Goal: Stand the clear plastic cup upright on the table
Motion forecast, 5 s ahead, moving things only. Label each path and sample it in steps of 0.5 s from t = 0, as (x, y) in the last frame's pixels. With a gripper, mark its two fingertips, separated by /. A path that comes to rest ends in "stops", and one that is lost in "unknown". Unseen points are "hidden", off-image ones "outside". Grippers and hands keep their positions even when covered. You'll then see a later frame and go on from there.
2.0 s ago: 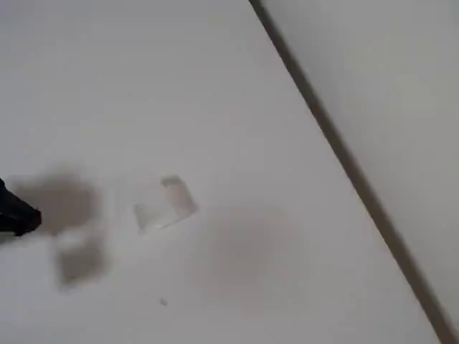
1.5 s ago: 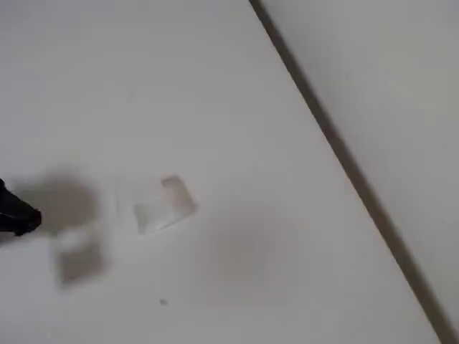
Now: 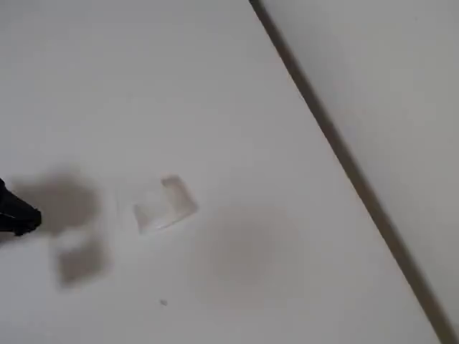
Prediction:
clear plastic cup: (143, 201) (143, 201) (143, 201) (143, 201) (145, 196) (134, 191) (115, 188) (117, 190) (135, 196) (142, 198) (142, 198)
black robot gripper: (39, 215)/(39, 223) (71, 174)/(49, 211) (108, 159)/(70, 205) (154, 182)/(109, 208) (169, 173)/(123, 204) (150, 162)/(122, 204) (125, 162)/(120, 209) (118, 164)/(130, 217) (124, 167)/(148, 225) (119, 151)/(143, 224) (106, 123)/(121, 217)

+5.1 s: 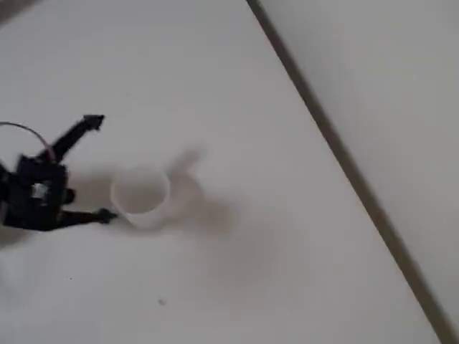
black robot gripper: (103, 118)/(117, 216) (79, 159)/(83, 221) (55, 201)/(48, 226) (46, 217)/(34, 228) (45, 216)/(35, 228) (42, 216)/(36, 226) (39, 216)/(37, 224) stops

